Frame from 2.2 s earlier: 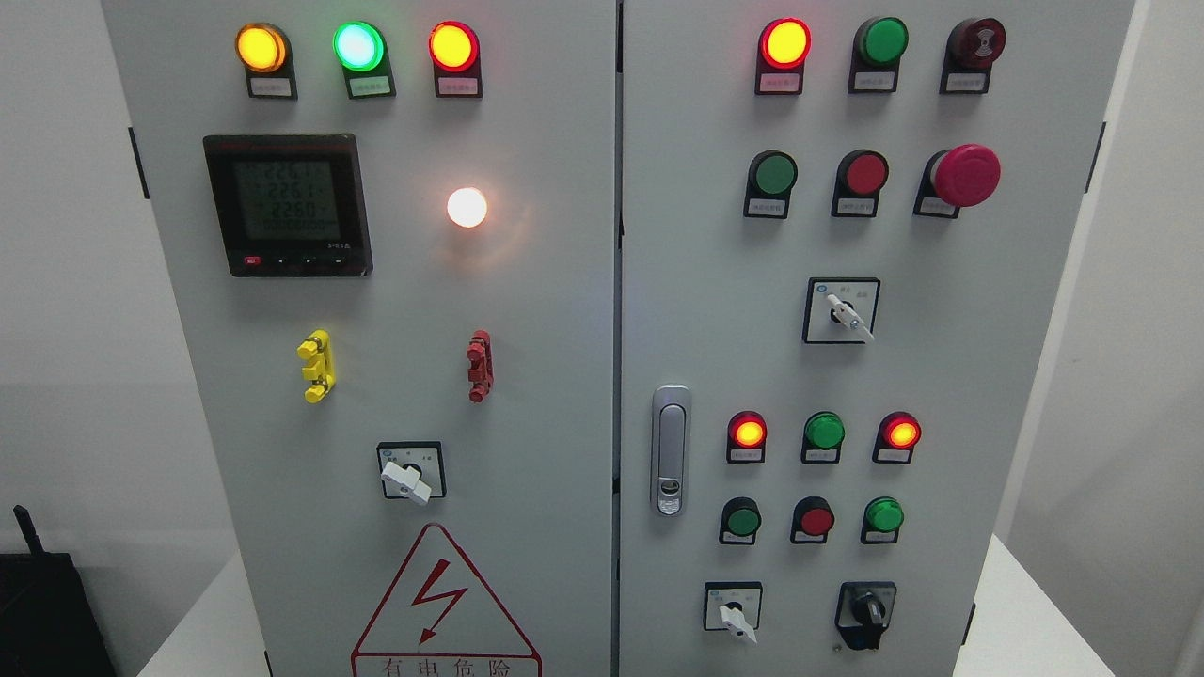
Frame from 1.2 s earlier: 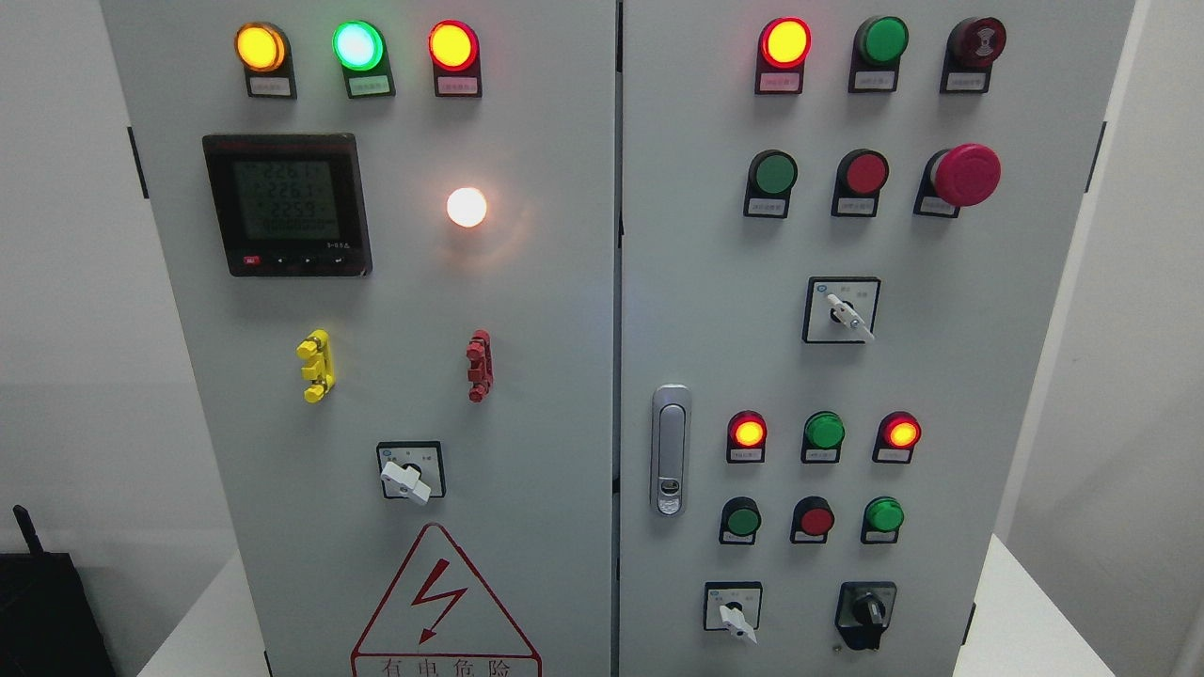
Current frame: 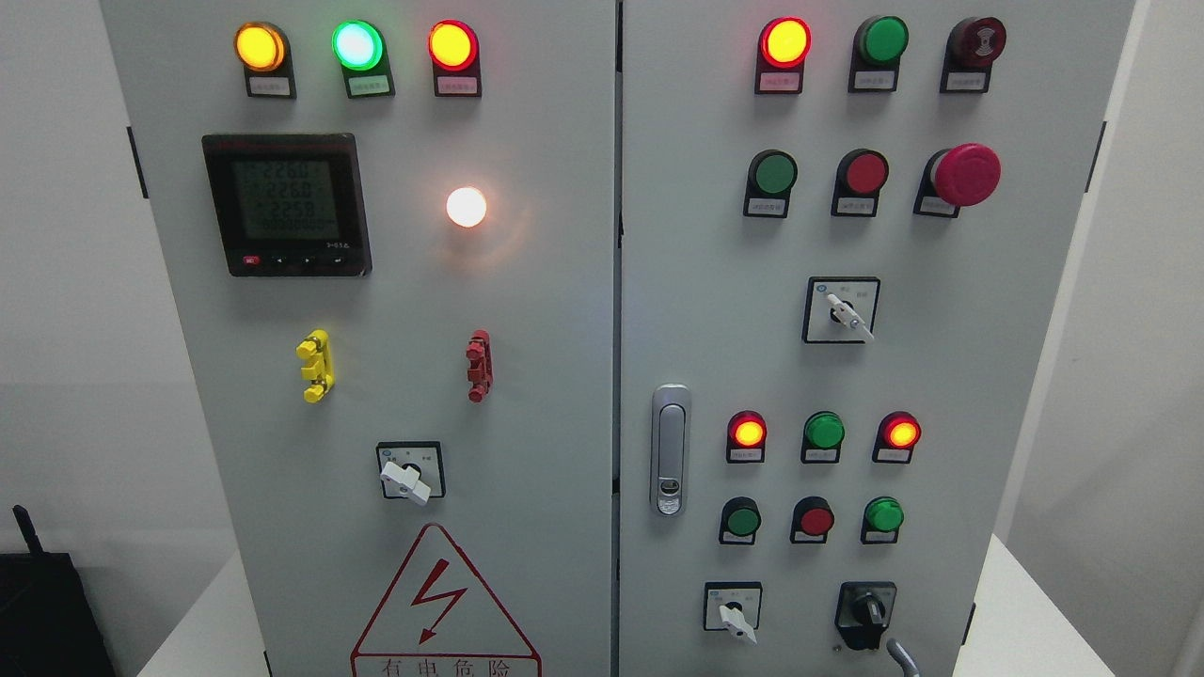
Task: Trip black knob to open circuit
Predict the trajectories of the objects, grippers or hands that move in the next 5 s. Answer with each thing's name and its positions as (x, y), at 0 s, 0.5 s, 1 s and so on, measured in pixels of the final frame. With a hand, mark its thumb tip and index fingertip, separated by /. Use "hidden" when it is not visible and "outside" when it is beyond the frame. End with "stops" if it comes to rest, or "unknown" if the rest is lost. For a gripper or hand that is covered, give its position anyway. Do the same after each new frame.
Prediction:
robot hand: (884, 675)/(892, 643) (877, 675)/(882, 639) (875, 675)/(881, 638) (872, 675)/(878, 639) (870, 675)/(876, 639) (867, 675)/(874, 639) (864, 675)/(871, 639) stops

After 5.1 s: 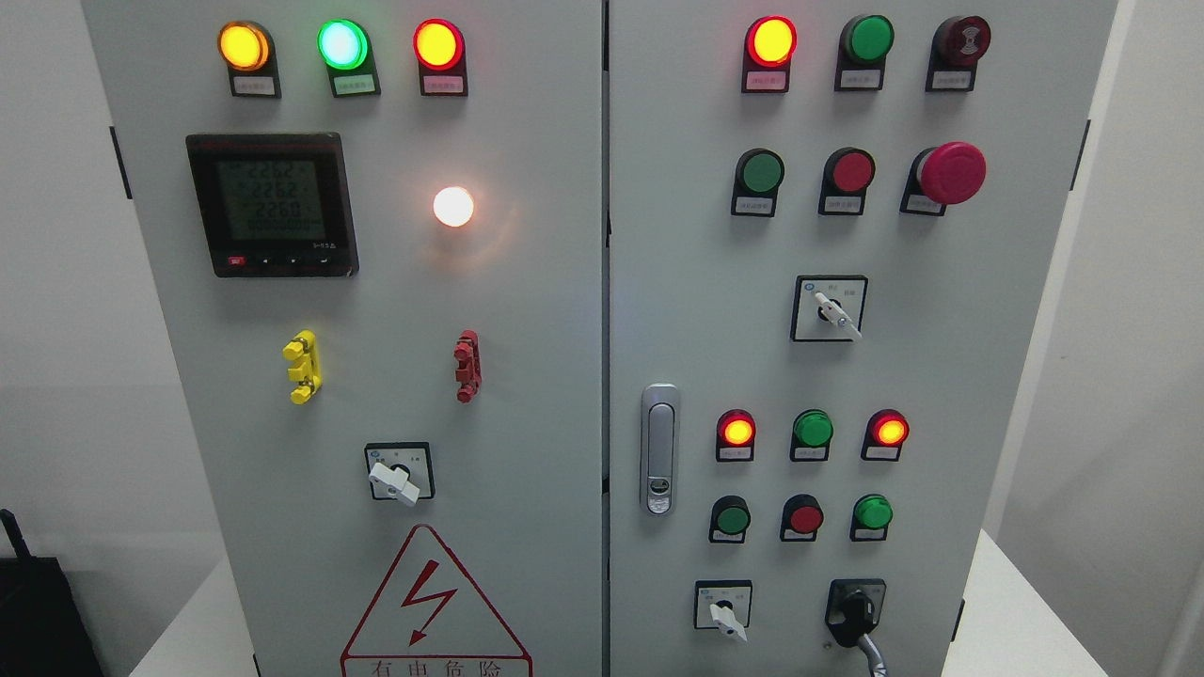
robot hand: (854, 675)/(862, 638) (854, 675)/(862, 638) (850, 675)/(860, 638) (850, 675)/(859, 638) (850, 675)/(858, 638) (851, 675)/(860, 638) (856, 675)/(865, 637) (867, 675)/(872, 635) (879, 675)/(881, 631) (891, 675)/(895, 640) (903, 675)/(910, 658)

